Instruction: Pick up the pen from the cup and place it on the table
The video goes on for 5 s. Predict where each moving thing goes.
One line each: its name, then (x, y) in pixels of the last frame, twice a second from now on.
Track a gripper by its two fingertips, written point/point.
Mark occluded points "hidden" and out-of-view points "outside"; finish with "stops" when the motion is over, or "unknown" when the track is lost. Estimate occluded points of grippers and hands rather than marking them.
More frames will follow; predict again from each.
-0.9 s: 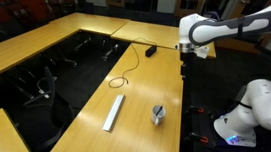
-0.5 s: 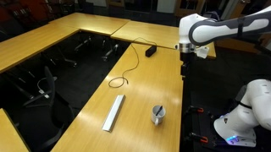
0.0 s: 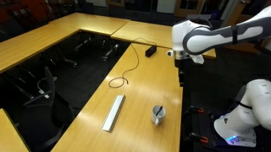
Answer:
gripper: (181, 78)/(181, 86) (168, 94)/(174, 103) (162, 99)/(171, 108) (161, 99)/(171, 107) (160, 102)/(170, 110) (157, 109)/(163, 113) (156, 109)/(161, 113) (156, 109)/(161, 113) (156, 108)/(162, 112) (157, 108)/(162, 111) (159, 110)/(161, 111)

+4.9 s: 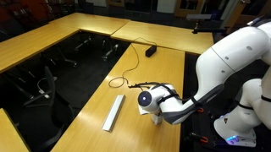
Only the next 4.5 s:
black pen: (158, 112) hidden (158, 108) (159, 104) (162, 111) (162, 126) (163, 135) (165, 132) (165, 133) (164, 134)
gripper: (159, 110)/(161, 111) (158, 110)/(160, 111) (158, 107)/(160, 108) (160, 99)/(161, 99) (163, 101)/(164, 102) (163, 119)/(164, 120) (166, 129)/(167, 130) (167, 128)/(169, 129) (164, 125)/(173, 132) (163, 123)/(176, 132)

